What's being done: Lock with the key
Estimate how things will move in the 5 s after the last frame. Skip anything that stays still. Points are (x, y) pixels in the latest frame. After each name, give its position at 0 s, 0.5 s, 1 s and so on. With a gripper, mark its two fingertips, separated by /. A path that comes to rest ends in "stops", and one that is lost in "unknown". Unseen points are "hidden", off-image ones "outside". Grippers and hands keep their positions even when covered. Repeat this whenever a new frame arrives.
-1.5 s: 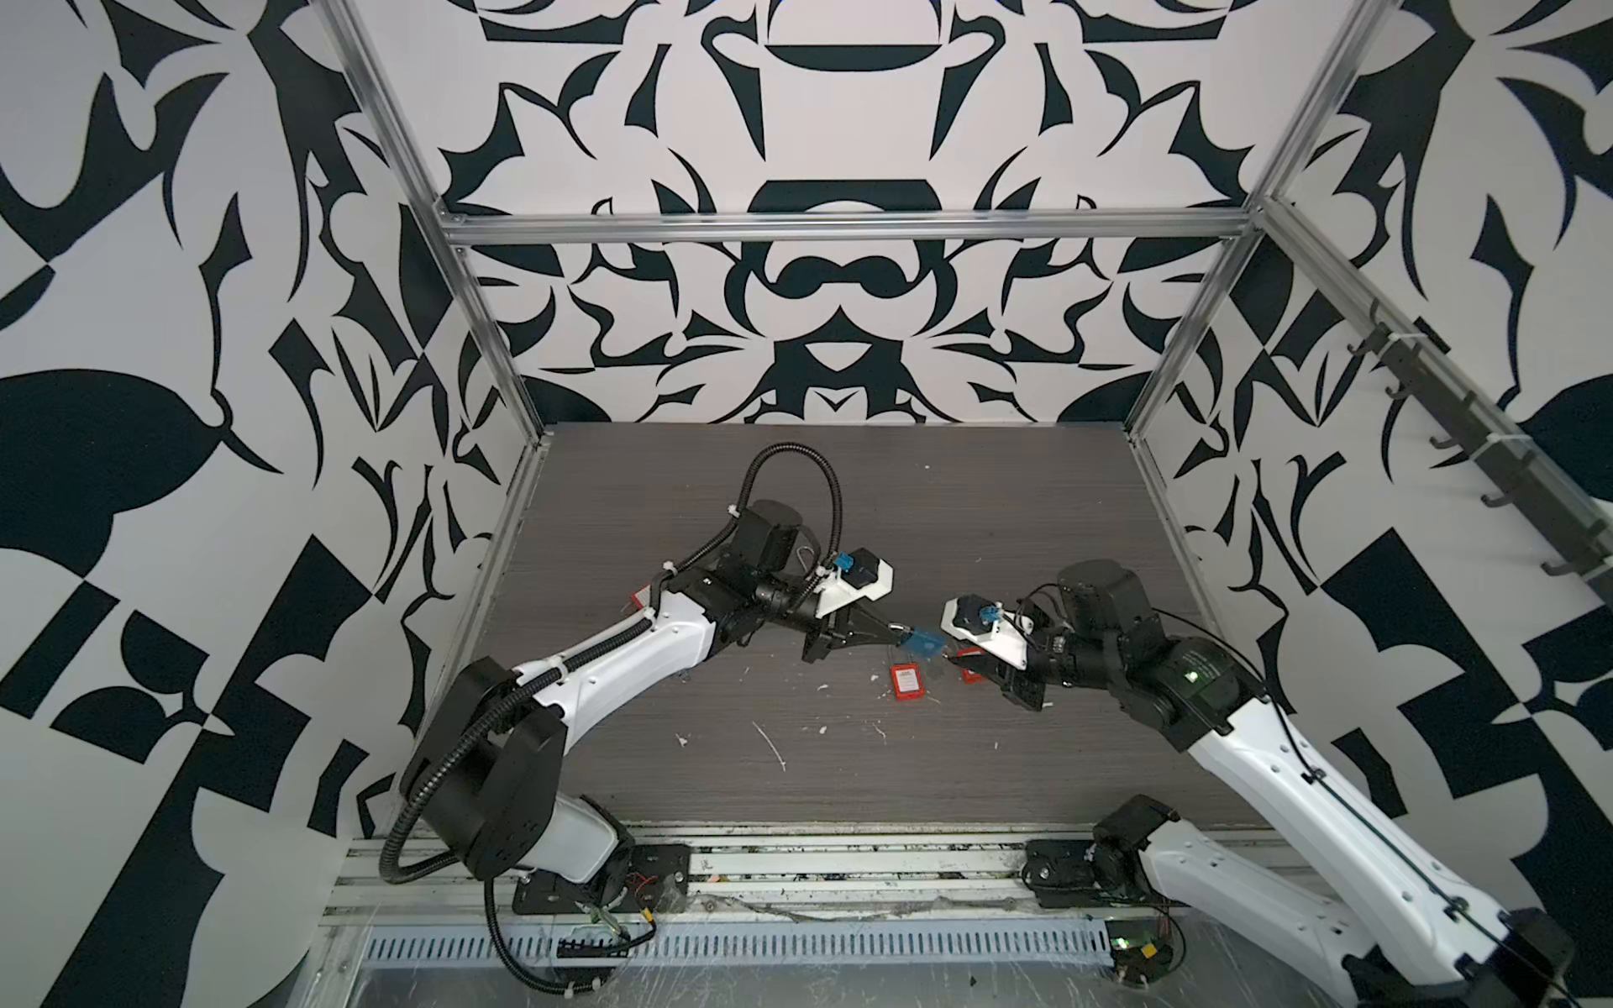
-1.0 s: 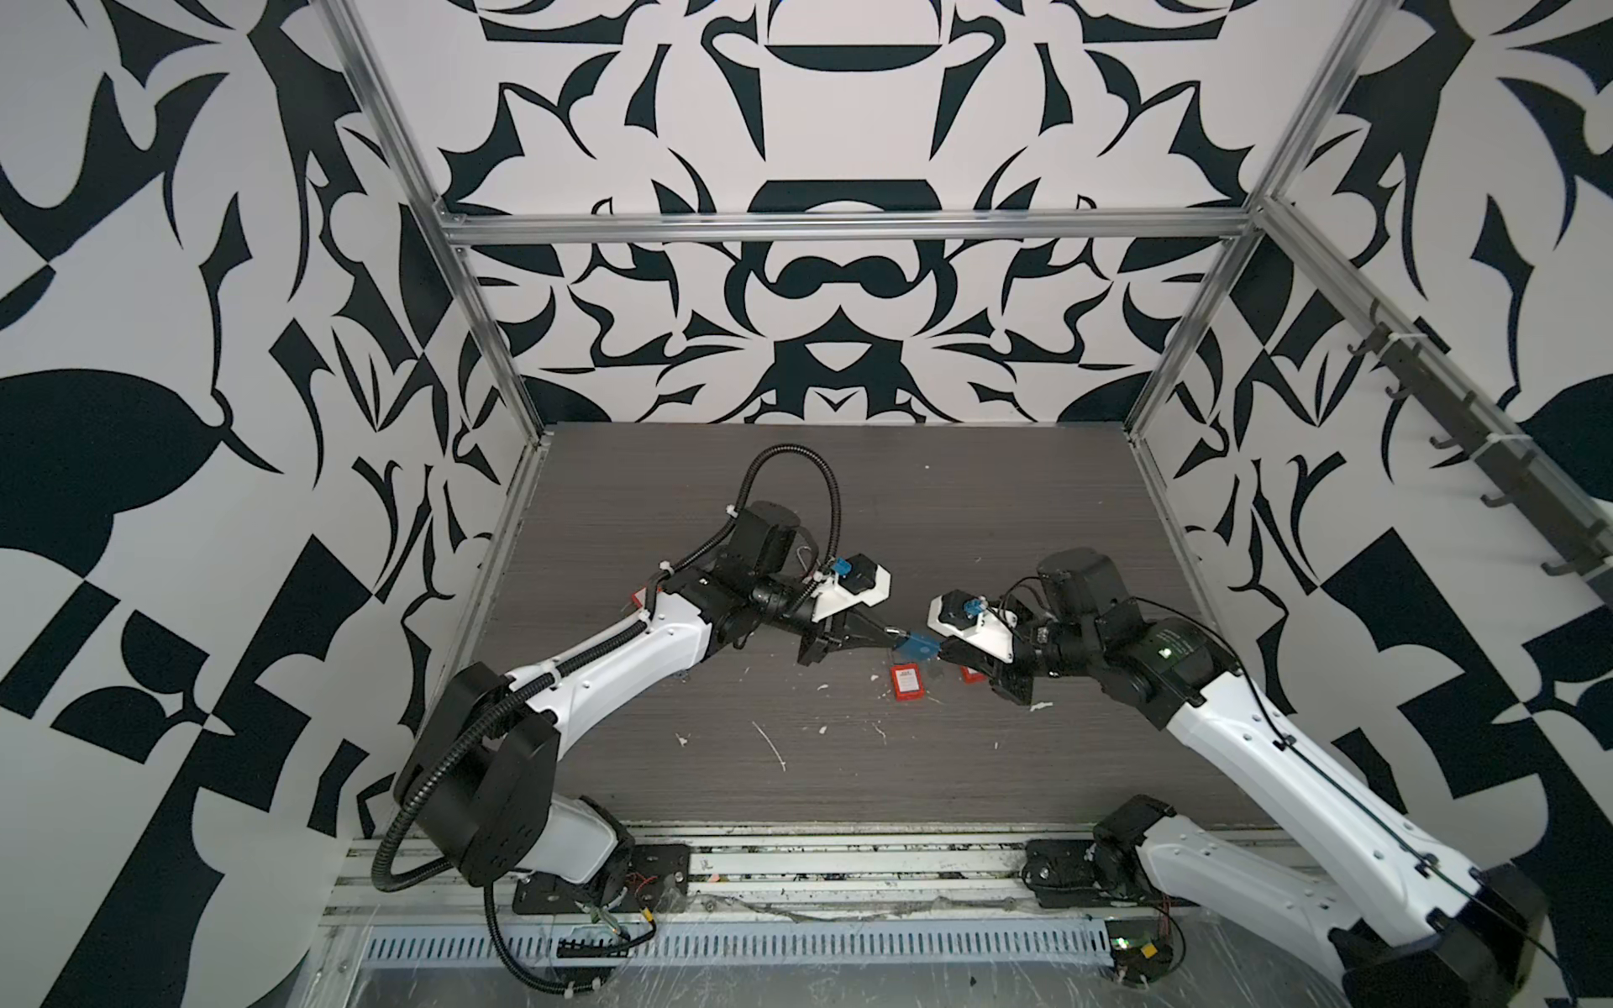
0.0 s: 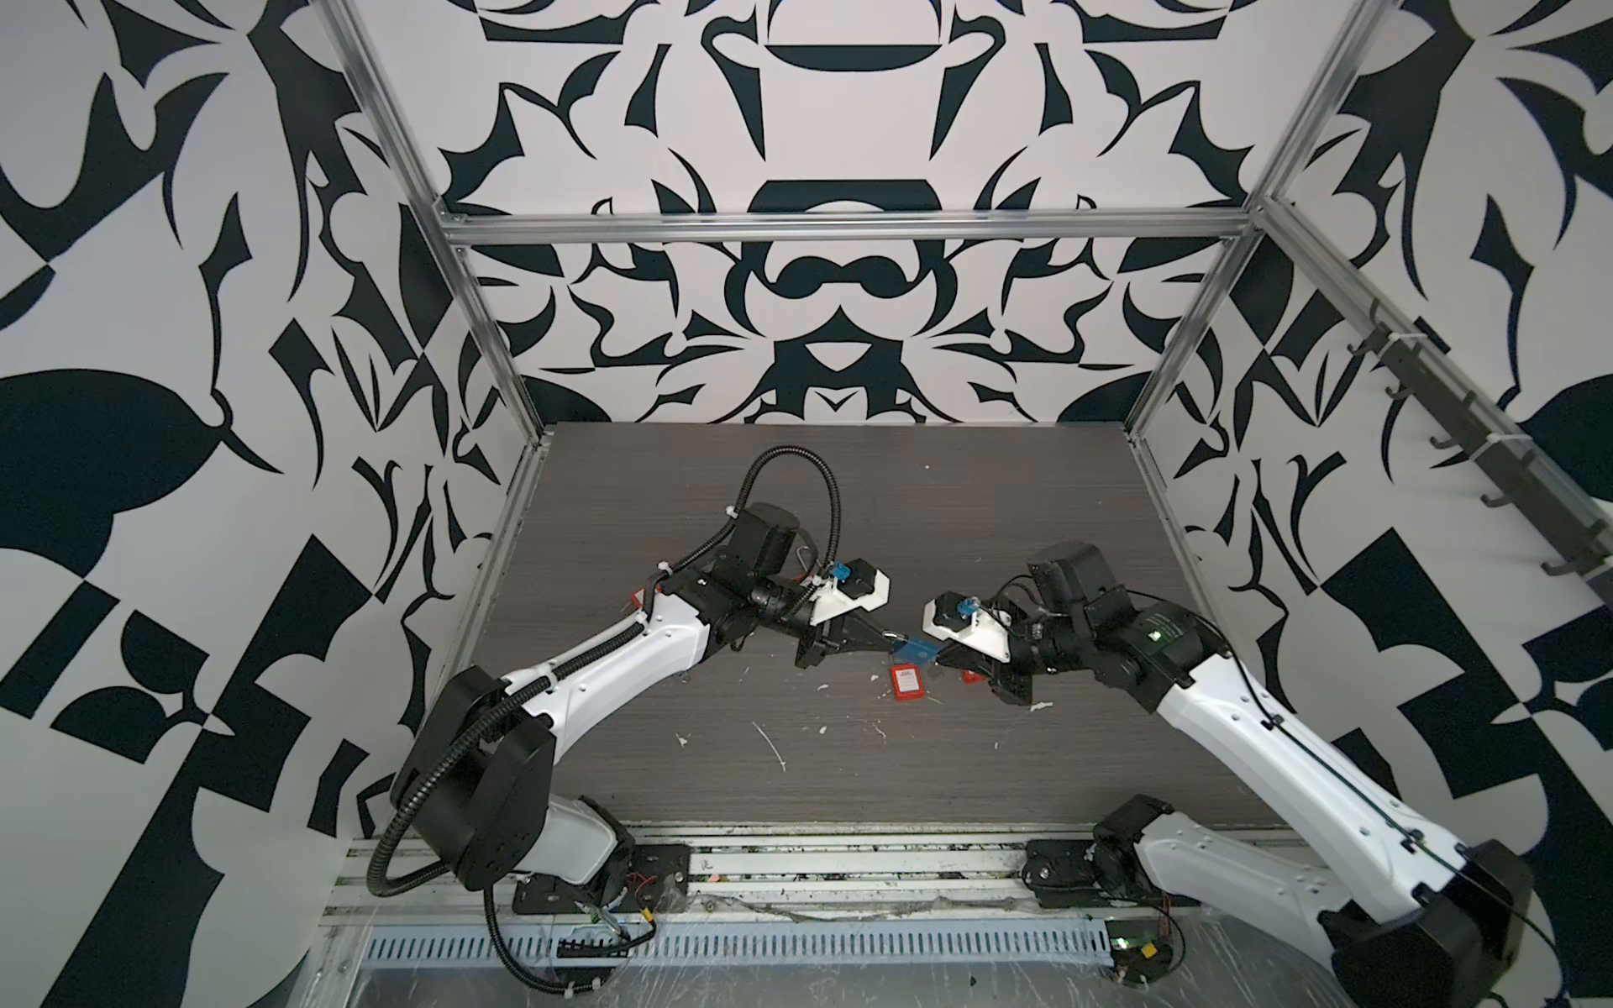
blue padlock: (915, 650) (897, 645) (880, 640) (857, 663) (834, 688) (843, 694) stops
robot's left gripper: (893, 641)/(892, 645) (880, 632)/(880, 636) (858, 630)/(858, 634) (842, 649)/(841, 653) (826, 678)/(826, 681) (836, 683)/(836, 686) (852, 670)/(851, 676) (849, 663)/(849, 673) (825, 614)/(830, 627) (808, 621)/(818, 630) (795, 600)/(809, 611)
robot's right gripper: (939, 660)/(939, 660) (936, 654)/(936, 654) (945, 660)/(945, 660) (957, 649)/(957, 649) (947, 648)/(947, 647) (928, 666)/(928, 666) (942, 671)/(942, 671) (940, 677)/(940, 677) (907, 707)/(908, 707) (880, 702)/(880, 702) (863, 696)/(879, 691)

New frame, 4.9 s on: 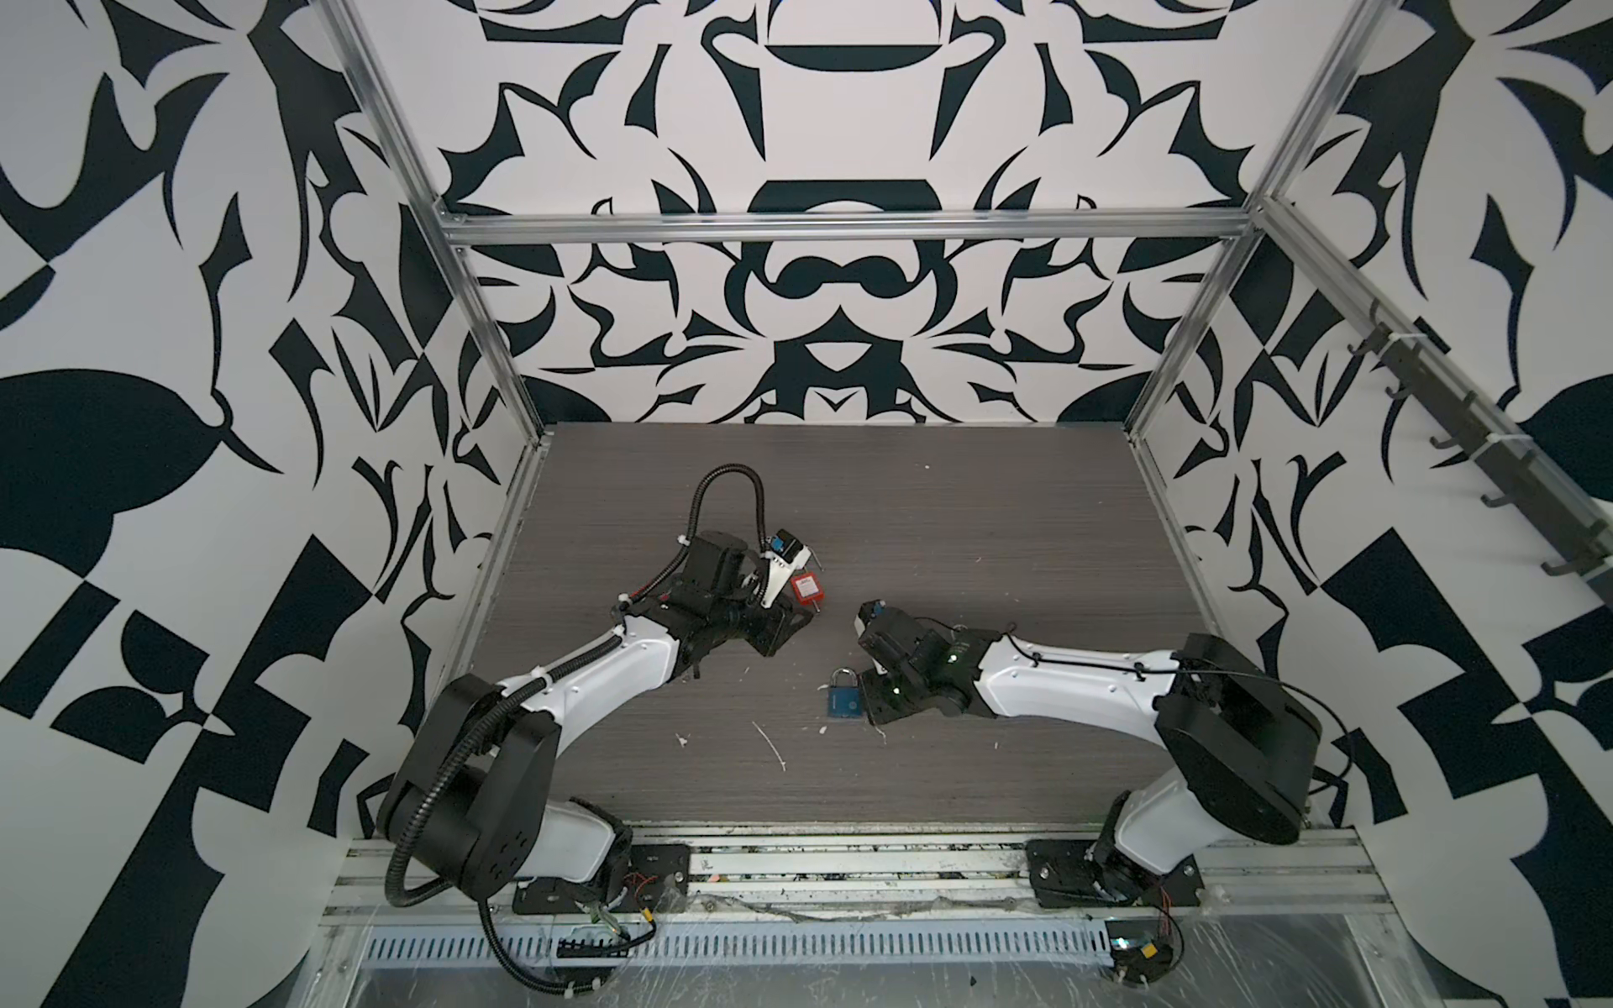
red padlock: (806, 590) hidden hidden hidden hidden (832, 590) (885, 629) (902, 643) (908, 651) (910, 657) (913, 666)
robot's left gripper: (796, 605)/(810, 616) (782, 583)/(799, 593) (725, 537)/(760, 550) (723, 548)/(758, 562) (726, 548)/(761, 565) (757, 544)/(786, 569) (833, 581)/(838, 610) (860, 612)/(861, 629) (872, 628)/(872, 630) (875, 645)/(875, 647) (878, 658)/(878, 660)
robot's right gripper: (864, 698)/(877, 694) (848, 659)/(870, 648) (789, 610)/(824, 591) (794, 593)/(826, 579) (794, 593)/(814, 583) (831, 601)/(845, 581) (890, 645)/(897, 617) (905, 654)/(911, 624) (909, 658)/(913, 628) (924, 679)/(931, 621) (921, 680)/(922, 652)

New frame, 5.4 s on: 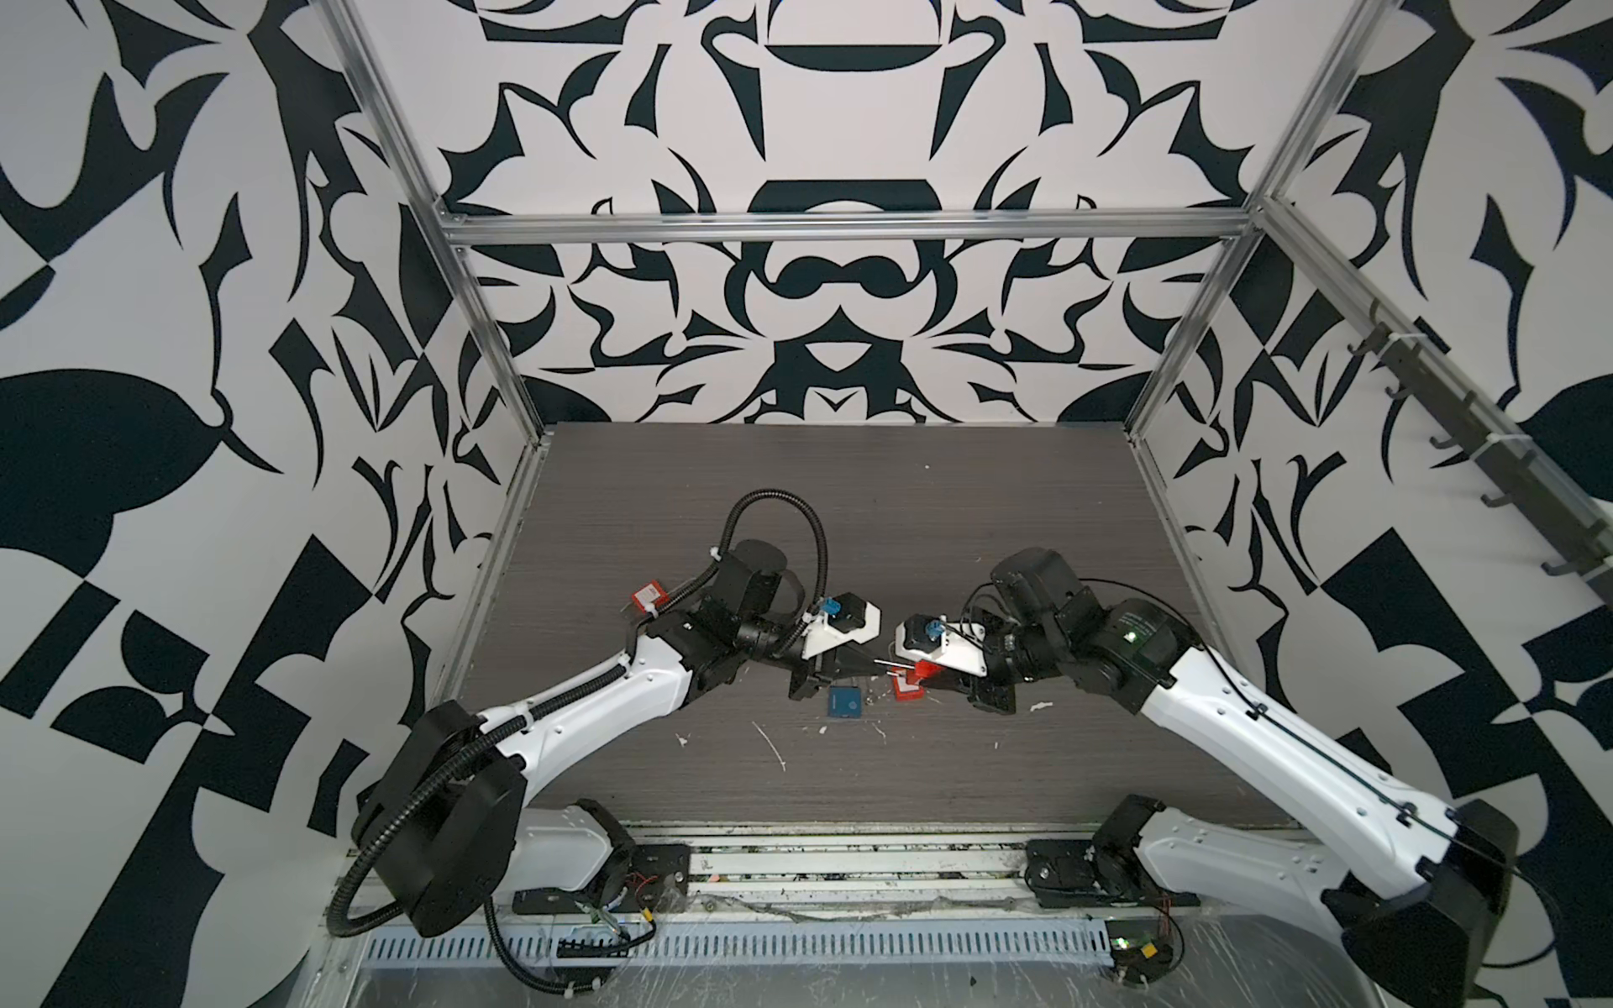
robot's right gripper: (922, 682)/(922, 667) (930, 688)/(930, 673) (929, 693)/(929, 678) (922, 689)/(922, 673) (919, 685)/(920, 636) (965, 678)/(969, 640) (959, 681)/(963, 653) (973, 678)/(977, 647) (959, 677)/(960, 664) stops

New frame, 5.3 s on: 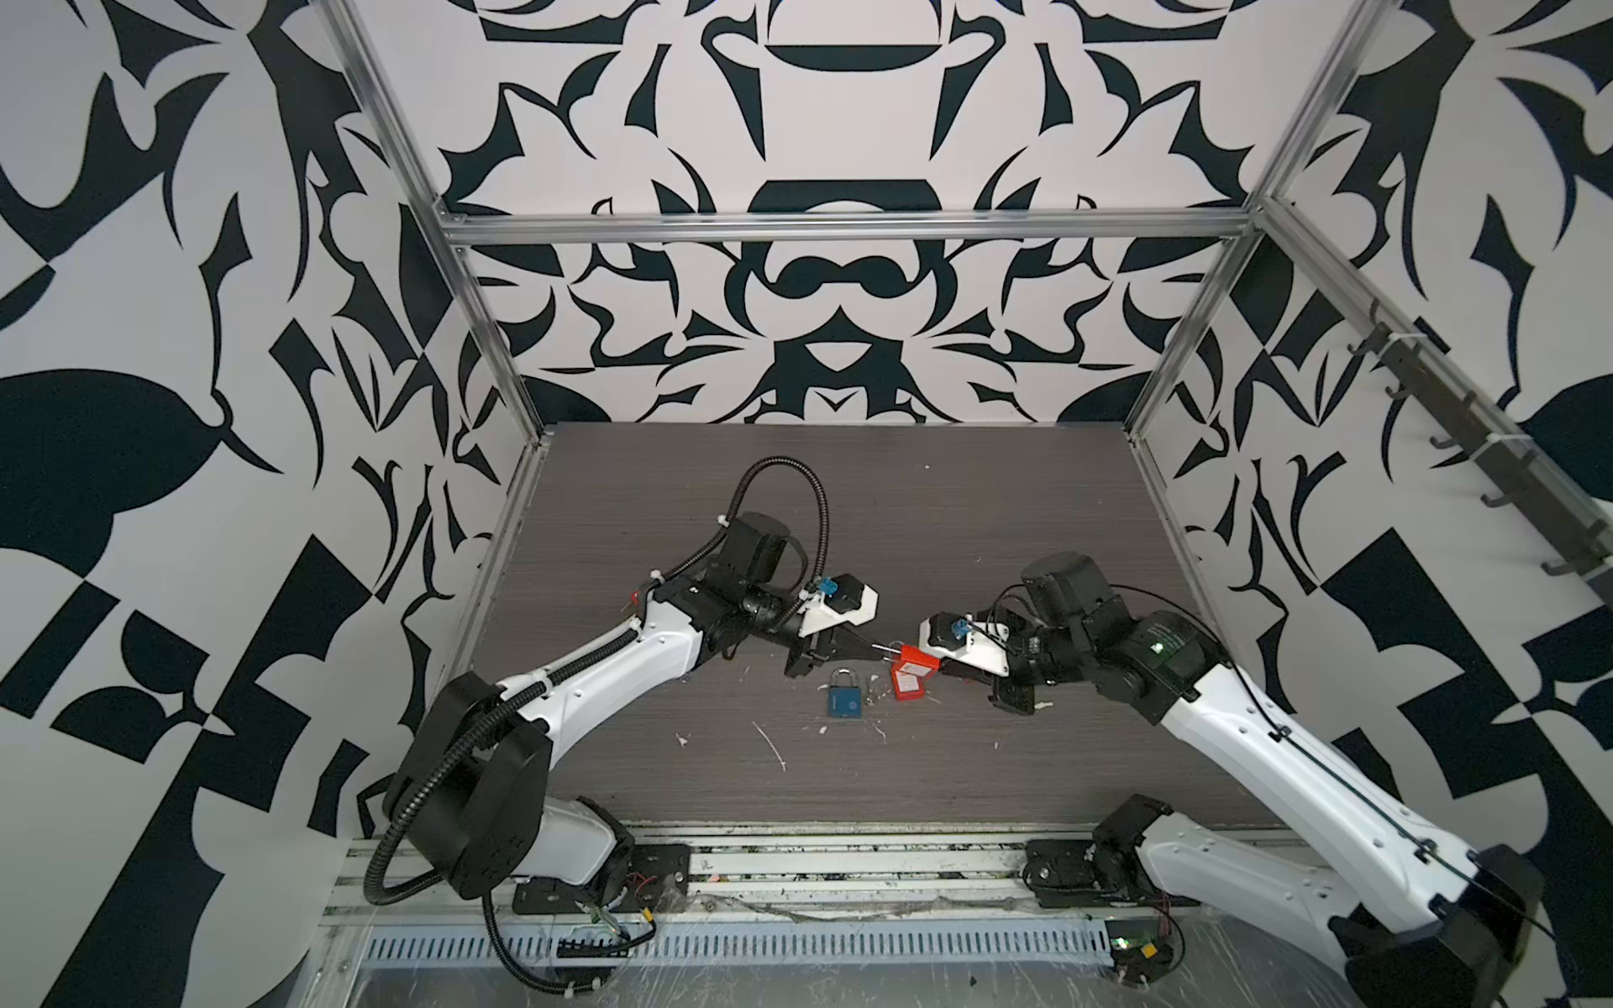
red padlock: (915, 660) (902, 657) (890, 640) (872, 612) (839, 627) stops
small key: hidden (935, 673) (938, 667) (948, 655) (955, 648) (947, 643) (941, 645) (936, 645) (930, 643) (916, 652) (897, 667)
robot's left gripper: (881, 651)/(881, 653) (875, 650)/(875, 652) (863, 642)/(863, 644) (847, 605)/(847, 607) (822, 613)/(822, 614) (822, 621)/(822, 622) (831, 629)/(831, 630) (837, 618)/(838, 622) (838, 602)/(839, 610) (840, 580)/(840, 604) (792, 515)/(811, 549)
robot's right gripper: (944, 668)/(944, 667) (940, 670)/(940, 668) (955, 675)/(955, 673) (967, 656)/(967, 655) (974, 646)/(975, 645) (960, 645)/(961, 645) (956, 657)/(956, 656) (950, 656)/(951, 655) (943, 655)/(944, 654) (923, 658)/(923, 658) (902, 665)/(903, 665)

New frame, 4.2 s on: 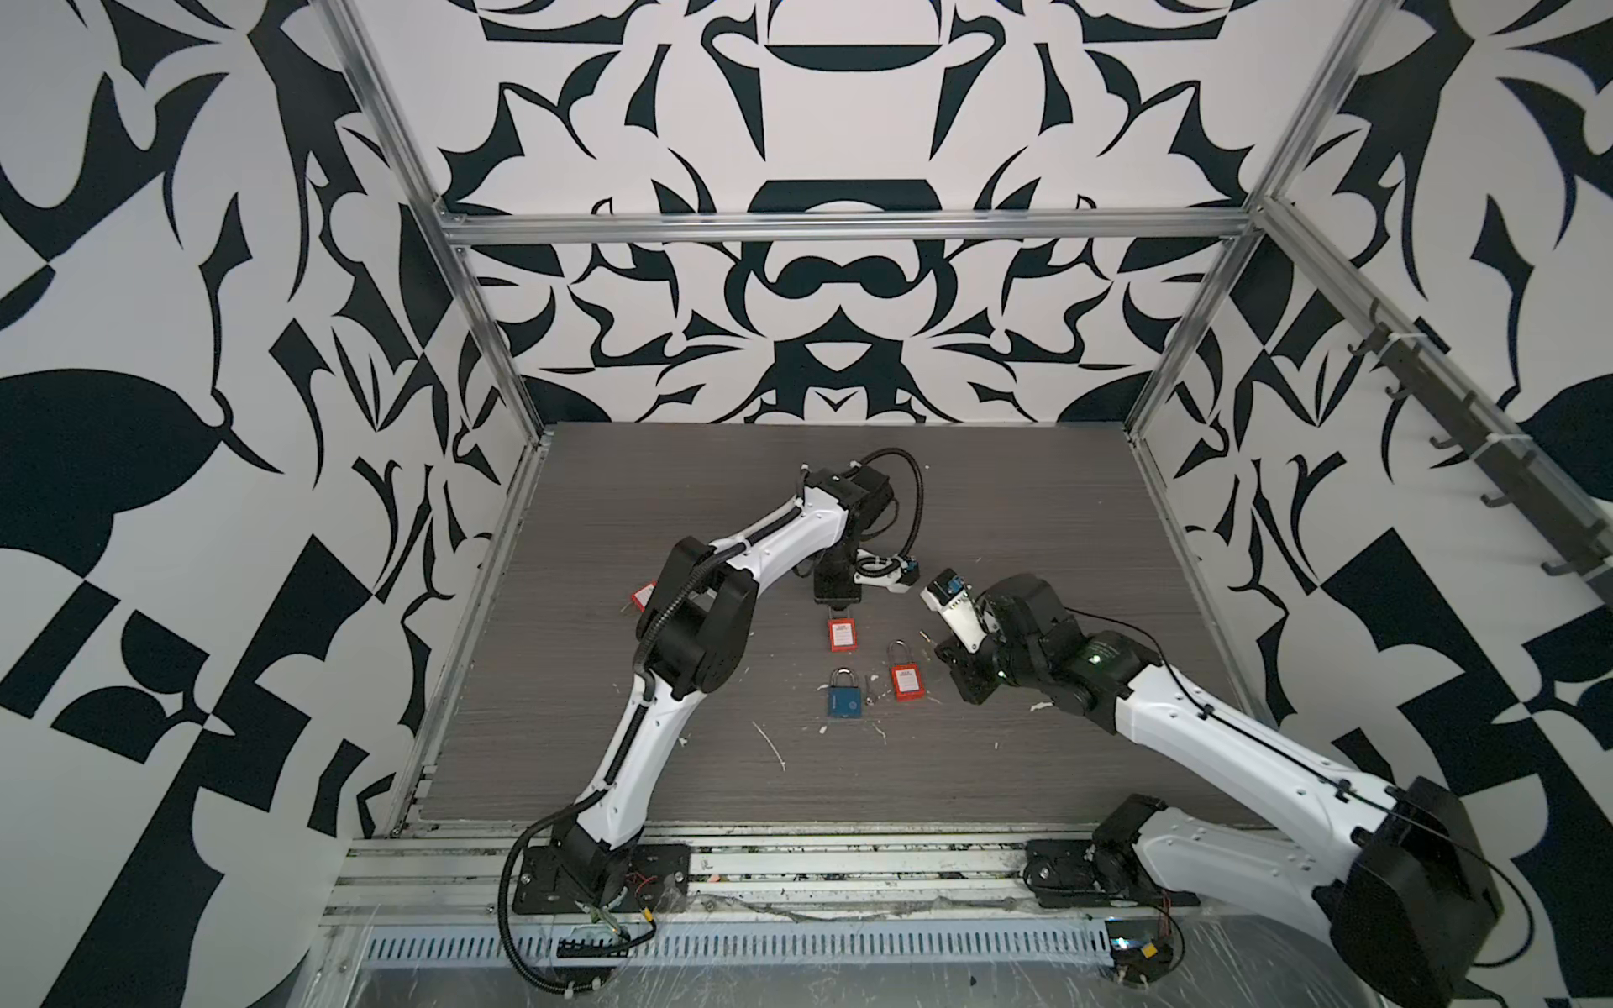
blue padlock: hidden hidden hidden (676, 653) (676, 653) (677, 654) (688, 655) (698, 655) hidden (739, 637) (741, 635)
small key: (927, 643) (908, 658) (889, 673) (870, 688) stops
robot's left gripper: (839, 597)/(839, 608) (834, 553)/(838, 582) (740, 513)/(785, 554) (678, 534)/(742, 550) (656, 581)/(720, 575) (637, 637)/(697, 617) (653, 657)/(710, 633) (715, 650)/(770, 627) (700, 629)/(760, 615) (627, 598)/(682, 567) (636, 603)/(691, 574)
robot's right gripper: (938, 652)/(939, 651) (914, 667)/(914, 667) (888, 646)/(889, 645) (869, 625)/(870, 625) (861, 624)/(879, 621) (869, 604)/(888, 599) (869, 606)/(888, 601) (858, 602)/(878, 594) (816, 631)/(831, 616) (741, 646)/(758, 621) (731, 654)/(752, 627)

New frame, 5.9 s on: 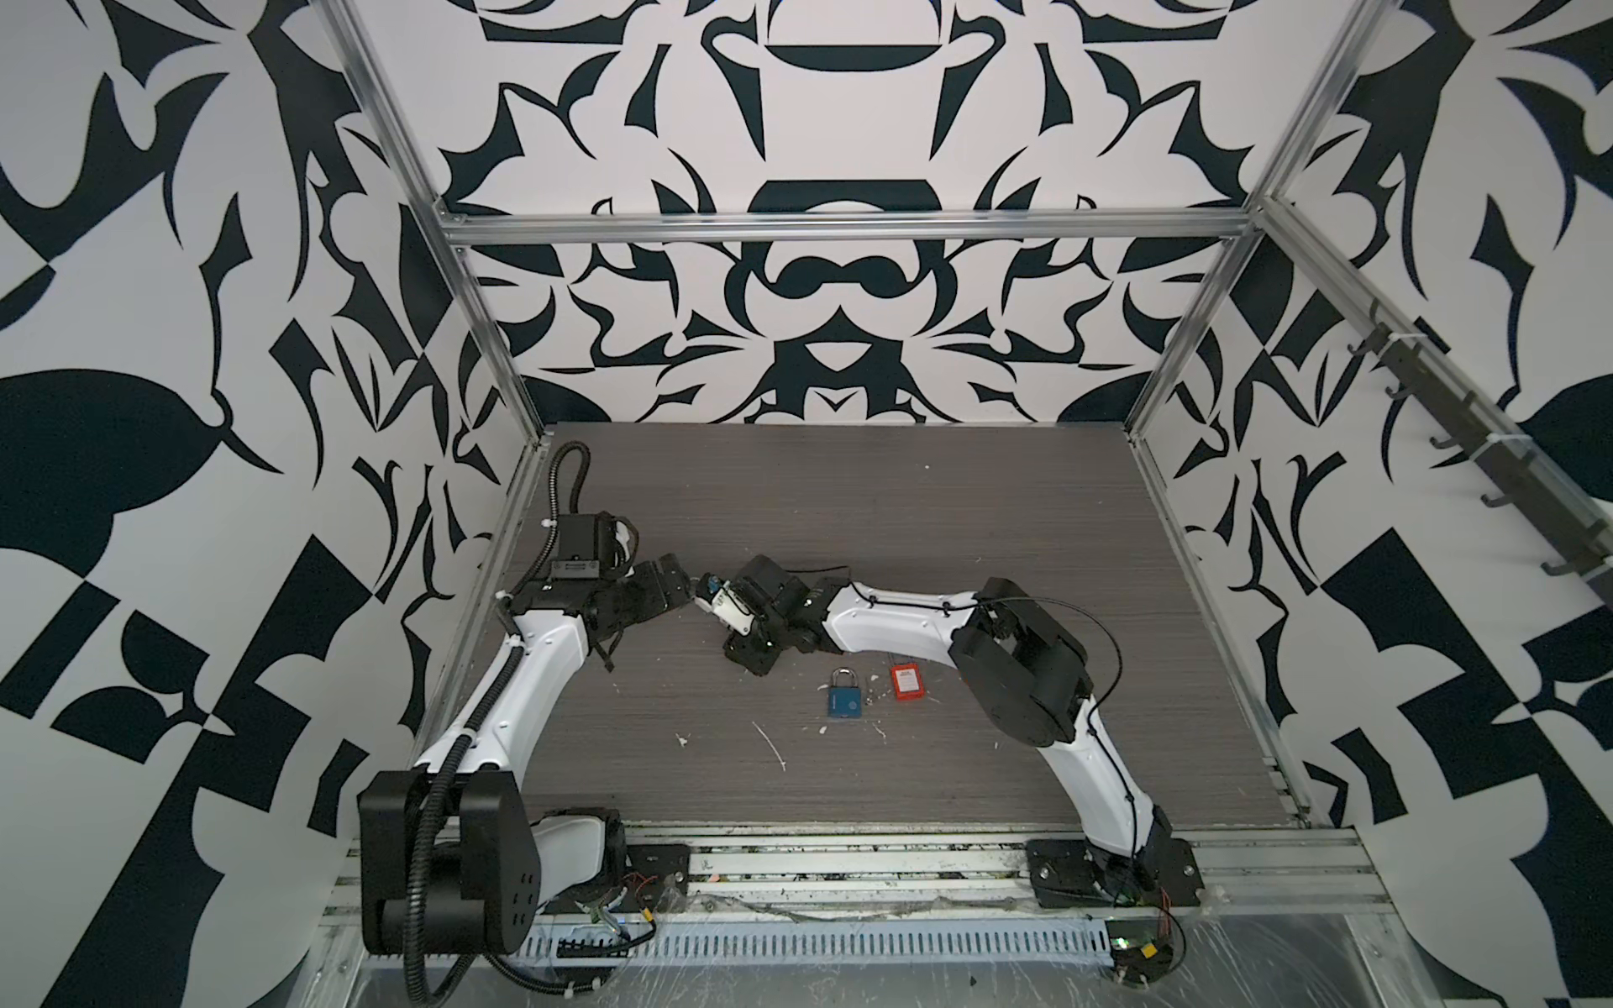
blue padlock: hidden (759, 648) (803, 649) (847, 650) (869, 651) (872, 652) (873, 646) (883, 633) (886, 641) (890, 645) (894, 655)
robot's left gripper: (629, 607)/(686, 582) (629, 605)/(687, 583) (678, 577)/(715, 581) (785, 592)/(797, 627) (827, 614)/(828, 643) (844, 631)/(844, 643) (848, 637)/(848, 641) (857, 640)/(857, 644) (863, 645)/(863, 649) stops
robot's right gripper: (730, 654)/(745, 630) (751, 660)/(760, 640) (793, 633)/(796, 608) (855, 649)/(855, 621) (868, 668)/(867, 639) (869, 666)/(868, 638) (875, 675)/(876, 609) (892, 668)/(893, 630) (888, 663)/(888, 650) stops

